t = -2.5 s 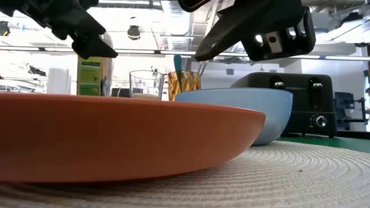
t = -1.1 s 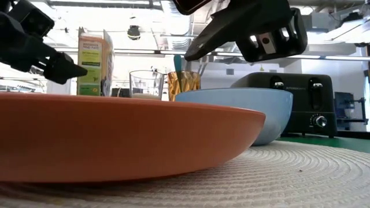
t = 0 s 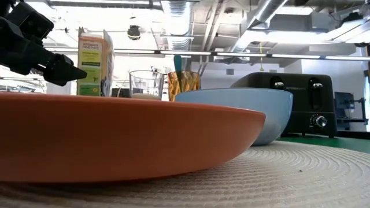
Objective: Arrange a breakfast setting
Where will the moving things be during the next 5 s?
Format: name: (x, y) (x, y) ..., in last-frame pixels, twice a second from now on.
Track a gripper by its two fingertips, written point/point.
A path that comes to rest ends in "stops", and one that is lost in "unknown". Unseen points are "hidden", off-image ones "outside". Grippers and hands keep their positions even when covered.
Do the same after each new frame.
robot's right gripper: outside/(299, 6) outside outside outside outside outside outside outside outside outside outside

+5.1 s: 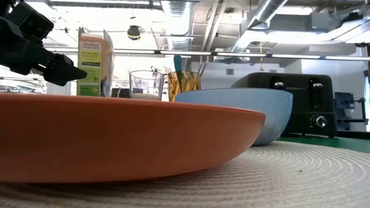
robot's right gripper: outside outside outside outside outside outside outside/(134, 29) outside/(153, 43) outside/(154, 51) stops

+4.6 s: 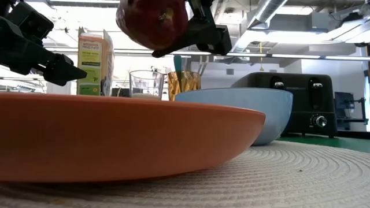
red apple: (153, 17) (151, 16) (129, 35) (141, 52) (144, 61) (135, 69) (133, 73) (131, 74) (129, 73) (127, 73) (126, 72)
robot's right gripper: outside/(153, 53) outside/(152, 52) (92, 16)/(133, 72) (110, 41)/(153, 91) (112, 57)/(156, 103) (94, 61)/(139, 107) (94, 63)/(138, 107) (96, 65)/(137, 107) (101, 67)/(132, 104) (102, 69)/(132, 104) (104, 70)/(130, 103)

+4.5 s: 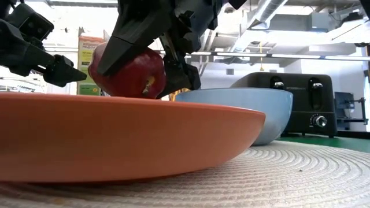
red apple: (127, 73) (126, 72) (126, 72) (123, 71) (125, 72) (89, 106) (77, 110) (83, 110) stops
robot's right gripper: (102, 69)/(132, 104) (104, 70)/(130, 103) (103, 72)/(130, 104) (99, 66)/(126, 101) (104, 71)/(130, 104) (104, 67)/(133, 106) (104, 44)/(132, 88) outside/(140, 40) outside outside (195, 3)/(194, 18)

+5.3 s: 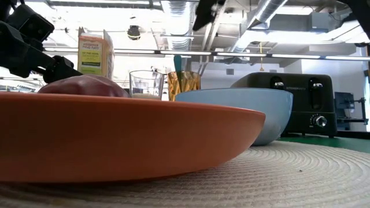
robot's right gripper: (197, 17)/(194, 32) (189, 32)/(186, 47) (191, 37)/(191, 50) (197, 29)/(198, 42) (180, 46)/(183, 58) (176, 51)/(179, 61) (173, 59)/(176, 68) (173, 61)/(176, 68) (174, 63)/(175, 67) (175, 65)/(176, 67) (175, 66)/(175, 66)

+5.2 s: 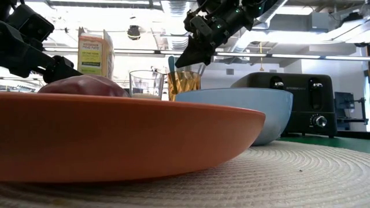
metal spoon: (176, 91) (176, 91) (176, 91) (176, 91) (177, 91) (177, 91) (181, 89) (190, 56) (223, 5) (269, 2) (276, 11)
robot's right gripper: (175, 65)/(175, 66) (175, 64)/(176, 68) (165, 58)/(170, 66) (163, 66)/(168, 73) (165, 68)/(167, 71) (167, 70)/(168, 71) (172, 65)/(172, 66) (183, 28)/(183, 28) outside outside outside

